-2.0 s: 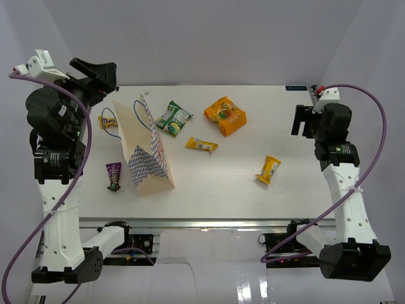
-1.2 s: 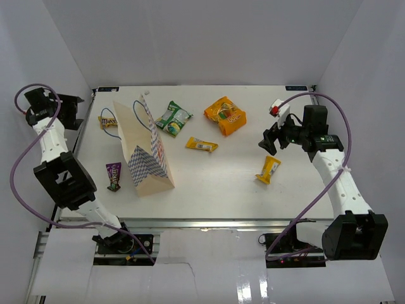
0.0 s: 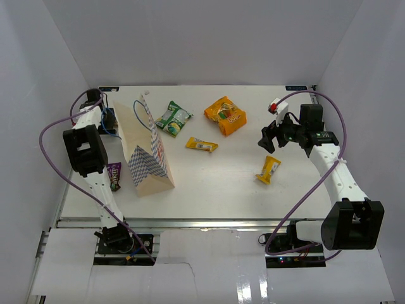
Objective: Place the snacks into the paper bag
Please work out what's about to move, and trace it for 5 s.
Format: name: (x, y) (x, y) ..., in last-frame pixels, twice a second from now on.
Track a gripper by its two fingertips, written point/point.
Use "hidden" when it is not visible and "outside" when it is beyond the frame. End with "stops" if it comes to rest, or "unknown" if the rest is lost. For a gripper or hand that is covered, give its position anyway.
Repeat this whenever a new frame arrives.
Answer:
yellow M&M's packet: (111, 122) (111, 122) (99, 93) (84, 58) (103, 90) (120, 106) (135, 148) stops
slim yellow snack bar: (202, 145) (202, 145) (202, 145) (202, 145) (202, 145) (202, 145) (202, 145) (202, 145) (202, 144) (199, 124) (155, 118)
robot's left gripper: (114, 132)/(114, 119) (114, 126)/(114, 123) (99, 95)/(100, 92) (85, 59)/(88, 56) (104, 93)/(107, 90) (119, 110)/(125, 107) (118, 112)/(134, 107) (91, 129)/(115, 127) (93, 139)/(115, 133) (94, 139)/(116, 134) (90, 124)/(112, 121)
robot's right gripper: (258, 143)/(271, 130) (259, 143)/(272, 130) (258, 141)/(271, 128) (257, 141)/(270, 127) (256, 142)/(268, 128) (251, 143)/(262, 129) (219, 140)/(225, 124) (199, 154)/(205, 138) (203, 148)/(205, 141) (202, 134)/(202, 131) (160, 116)/(159, 112)

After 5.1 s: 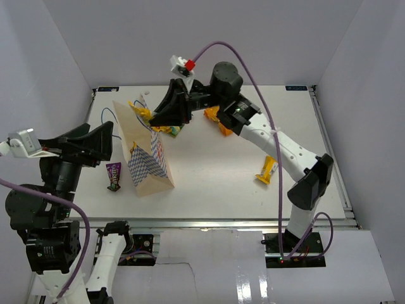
slim yellow snack bar: (150, 118) (120, 129) (123, 117) (137, 148) hidden hidden hidden hidden hidden hidden hidden
purple M&M's packet: (114, 176) (114, 176) (114, 176) (114, 176) (114, 176) (114, 176) (114, 176) (114, 176) (106, 164) (85, 119) (87, 84)
robot's left gripper: (88, 122)/(109, 120) (81, 120)/(102, 119) (83, 121)/(104, 119) (88, 124)/(108, 121) (76, 116)/(97, 101) (66, 145)/(77, 124) (99, 182)/(109, 166) (111, 186)/(122, 175) (111, 178)/(113, 176) (80, 119)/(81, 117) (91, 81)/(92, 79)
robot's right gripper: (149, 122)/(148, 118) (117, 127)/(117, 124) (123, 122)/(125, 118) (124, 125)/(128, 116) (160, 134)/(158, 117) (221, 142)/(223, 129) (230, 151)/(233, 139) (230, 152)/(233, 141) stops

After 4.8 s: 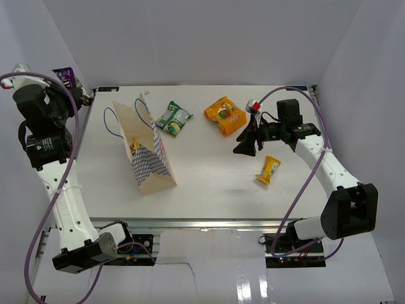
purple M&M's packet: (72, 85) (103, 82) hidden hidden hidden hidden hidden hidden hidden hidden hidden
green snack pouch: (173, 118) (173, 118) (173, 118) (173, 118) (173, 118) (173, 118) (172, 118) (171, 118) (182, 115) (192, 93) (158, 100)
robot's left gripper: (78, 91)/(80, 89) (108, 87)/(110, 86) (122, 109)/(124, 108) (126, 115)/(133, 109) (112, 98)/(130, 91) (105, 116)/(126, 113) (108, 118)/(129, 113) (108, 122)/(129, 117) (108, 123)/(128, 118) (103, 121)/(125, 117) (81, 106)/(106, 103)
robot's right gripper: (233, 150)/(236, 140) (233, 150)/(237, 140) (234, 150)/(237, 140) (232, 141)/(236, 130) (196, 128)/(207, 123) (178, 119)/(193, 120) (175, 113)/(190, 115) (175, 113)/(186, 115) (185, 107)/(186, 107) (198, 77)/(199, 77) (163, 79)/(163, 78)

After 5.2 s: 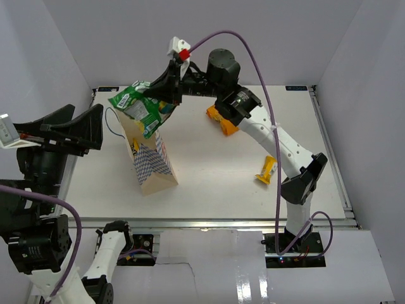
green snack pouch: (142, 108) (122, 113) (126, 104) (128, 126) (145, 145) (146, 150) stops
yellow snack bar with white label: (268, 170) (268, 170) (268, 170) (268, 170) (268, 170) (268, 170) (268, 170) (268, 170) (268, 170) (268, 167) (254, 150)
robot's left gripper: (72, 103)/(99, 102) (64, 115)/(91, 114) (67, 119)/(94, 117) (67, 119)/(94, 117) (67, 120)/(94, 117) (103, 117)/(124, 119) (131, 117)/(145, 114) (133, 124)/(146, 123) (131, 126)/(145, 125) (129, 123)/(143, 122) (126, 119)/(141, 119)
robot's right gripper: (144, 90)/(144, 89) (121, 100)/(122, 99) (128, 93)/(128, 92) (128, 115)/(129, 113) (125, 114)/(135, 99) (171, 116)/(178, 91) (258, 159)/(276, 156) (261, 172)/(279, 179) (261, 168)/(273, 175) (267, 168)/(272, 170) (257, 156)/(259, 156)

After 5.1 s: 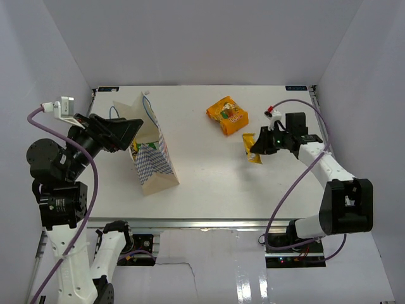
yellow snack bar with white label: (252, 148) (171, 119) (127, 121) (144, 145) (146, 148) (146, 148) (146, 148) (146, 148) (146, 148) (146, 148) hidden
orange snack pouch: (228, 116) (228, 116) (228, 116) (228, 116) (228, 116) (228, 116) (228, 116) (228, 116) (229, 115) (229, 113) (219, 106)
robot's left gripper: (126, 118)/(141, 119) (115, 108)/(132, 112) (104, 109)/(124, 117) (108, 110)/(126, 116) (132, 92)/(144, 89) (217, 98)/(235, 95) (218, 111)/(235, 102) (213, 118)/(228, 109) (211, 120)/(222, 111) (220, 109)/(222, 108) (216, 100)/(219, 100)
robot's right gripper: (250, 150)/(252, 149) (170, 121)/(170, 117) (127, 121)/(128, 118) (133, 123)/(139, 113) (184, 128)/(190, 102) (247, 145)/(260, 131) (254, 150)/(269, 139) (254, 153)/(269, 142) (253, 153)/(268, 143) (253, 151)/(268, 141) (253, 149)/(268, 138)

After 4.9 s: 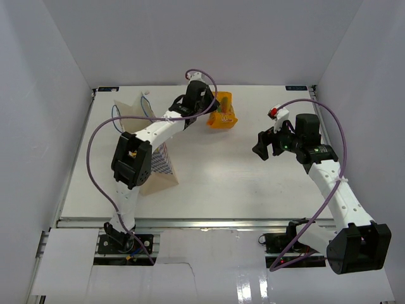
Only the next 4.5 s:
orange snack pouch: (221, 111) (209, 82) (134, 71) (113, 75) (132, 84) (144, 102) (146, 118) (145, 138) stops
robot's left gripper: (216, 104)/(219, 103) (200, 77)/(203, 77) (125, 68)/(129, 67) (106, 73)/(110, 71) (123, 83)/(127, 83) (132, 100)/(135, 99) (134, 110)/(137, 109) (125, 105)/(148, 101) (129, 94)/(156, 96) (142, 125)/(163, 130)
robot's right gripper: (253, 149)/(268, 138) (253, 149)/(268, 138) (252, 147)/(267, 137) (252, 147)/(267, 136) (252, 147)/(267, 136) (252, 147)/(267, 136) (252, 147)/(267, 136) (252, 147)/(267, 136) (258, 135)/(276, 125) (269, 125)/(290, 119)

